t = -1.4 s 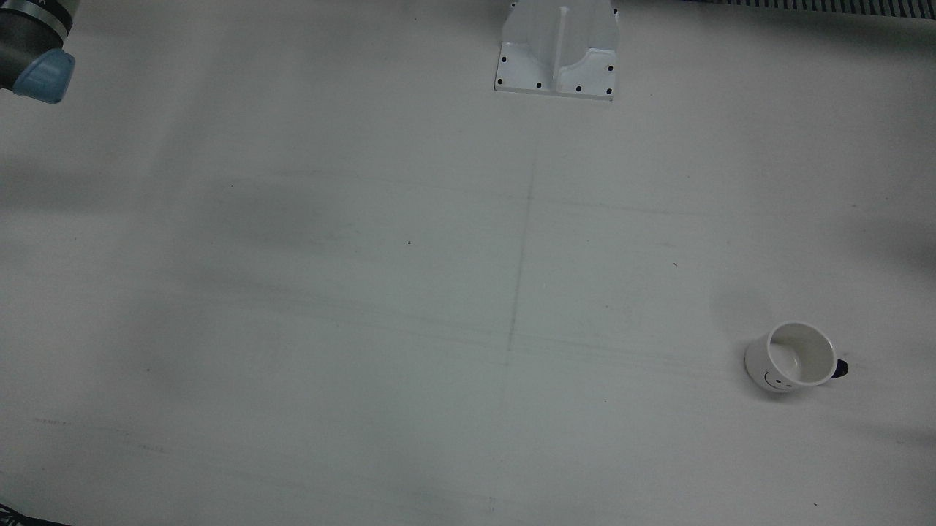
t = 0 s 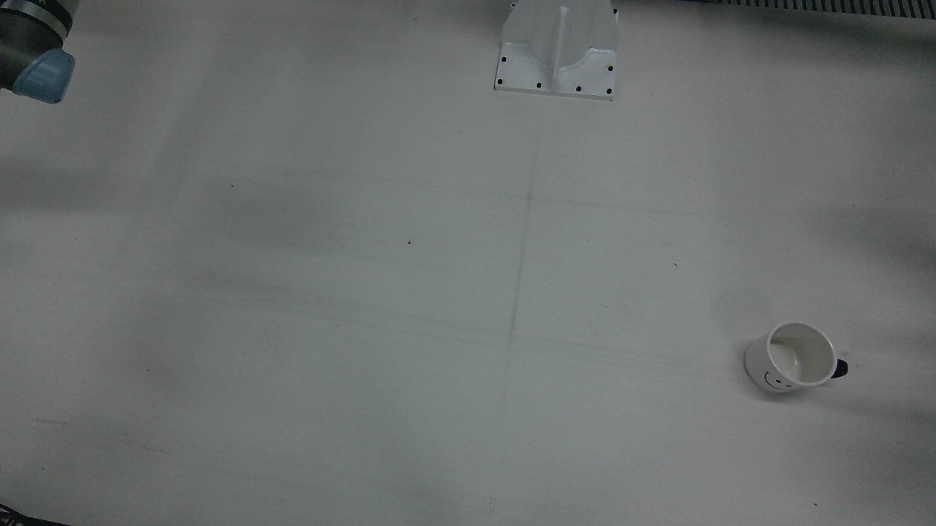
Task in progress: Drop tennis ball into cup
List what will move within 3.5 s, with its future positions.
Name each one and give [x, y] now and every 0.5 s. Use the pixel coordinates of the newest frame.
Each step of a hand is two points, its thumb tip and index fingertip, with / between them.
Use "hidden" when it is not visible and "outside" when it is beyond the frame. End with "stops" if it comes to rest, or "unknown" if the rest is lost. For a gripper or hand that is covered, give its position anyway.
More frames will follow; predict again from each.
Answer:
yellow tennis ball: hidden hidden [916, 327] [871, 332] [824, 338] [813, 340] [801, 341] [790, 343]
white and black robot hand: outside outside [854, 276]/[873, 332] [818, 282]/[831, 336] [781, 288]/[786, 341] [781, 289]/[777, 363] [782, 291]/[767, 384] [782, 292]/[758, 405]

